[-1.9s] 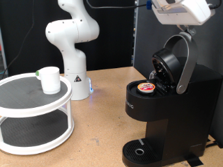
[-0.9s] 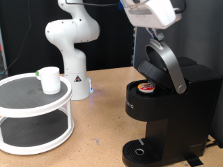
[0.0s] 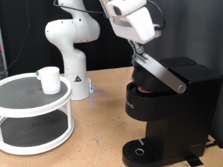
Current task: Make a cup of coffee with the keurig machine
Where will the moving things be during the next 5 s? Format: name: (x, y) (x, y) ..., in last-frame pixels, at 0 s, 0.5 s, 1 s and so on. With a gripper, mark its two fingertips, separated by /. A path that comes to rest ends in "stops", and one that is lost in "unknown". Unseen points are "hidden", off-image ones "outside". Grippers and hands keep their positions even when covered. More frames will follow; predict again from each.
black coffee machine lid with silver handle: (156, 75) (155, 81) stops
gripper: (146, 47)/(146, 47) (135, 56)/(135, 56) (125, 76)/(125, 76) (124, 83)/(124, 83) (124, 82)/(124, 82) (124, 78)/(124, 78) (123, 67)/(123, 67) (121, 65)/(121, 65) (111, 51)/(111, 51) (120, 55)/(120, 55) (113, 57)/(113, 57)

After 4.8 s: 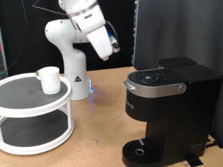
gripper: (118, 53)/(118, 53) (102, 58)/(102, 58) (91, 51)/(91, 51) (92, 54)/(92, 54) (80, 48)/(80, 48) (76, 45)/(76, 45) (64, 36)/(64, 36) (62, 37)/(62, 37) (54, 36)/(54, 36) (48, 36)/(48, 36) (41, 32)/(41, 32)

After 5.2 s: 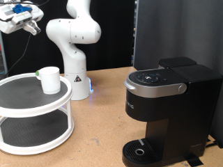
gripper: (40, 32)/(40, 32) (37, 33)/(37, 33) (38, 34)/(38, 34) (42, 46)/(42, 46) (40, 50)/(40, 50) (38, 55)/(38, 55) (38, 58)/(38, 58) (38, 61)/(38, 61) (35, 65)/(39, 63) (31, 70)/(41, 64) (30, 77)/(42, 69)

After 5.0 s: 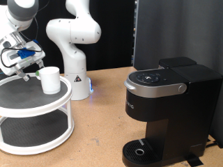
white mug with green-marked handle: (49, 80) (49, 80) (49, 80) (49, 80) (49, 80) (50, 76) (53, 70) (59, 67) (65, 64) (72, 67) (80, 71)
gripper: (30, 77)/(42, 69) (31, 79)/(44, 71) (31, 80)/(45, 72) (32, 81)/(45, 73) (36, 79)/(42, 75) (39, 77)/(40, 77) (39, 74)/(40, 73) (39, 59)/(41, 59) (41, 57)/(43, 56) (54, 60)/(55, 59) (63, 66)/(64, 66)

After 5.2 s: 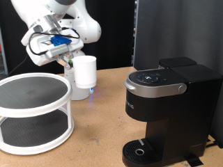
white mug with green-marked handle: (84, 72) (88, 78) (92, 85) (97, 99) (99, 107) (101, 114) (104, 121) (109, 124) (115, 128) (120, 128) (126, 127)
gripper: (64, 66)/(65, 65) (74, 69)/(76, 69) (77, 71)/(78, 71) (80, 82)/(82, 82) (85, 97)/(86, 96) (85, 108)/(87, 107) (88, 113)/(90, 112) (93, 113)/(94, 112) (98, 118)/(99, 117) (103, 122)/(104, 121) (109, 121)/(110, 120)

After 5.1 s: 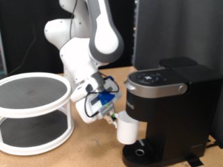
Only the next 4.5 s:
white mug with green-marked handle: (126, 127) (131, 128) (134, 131) (137, 134) (139, 139) (139, 142) stops
gripper: (110, 121)/(111, 120) (115, 120)/(116, 119) (118, 121)/(119, 120) (121, 125)/(122, 124) (125, 128)/(126, 126) (123, 130)/(126, 127) (117, 133)/(127, 121) (110, 124)/(119, 111) (107, 115)/(115, 102) (103, 99)/(113, 87)

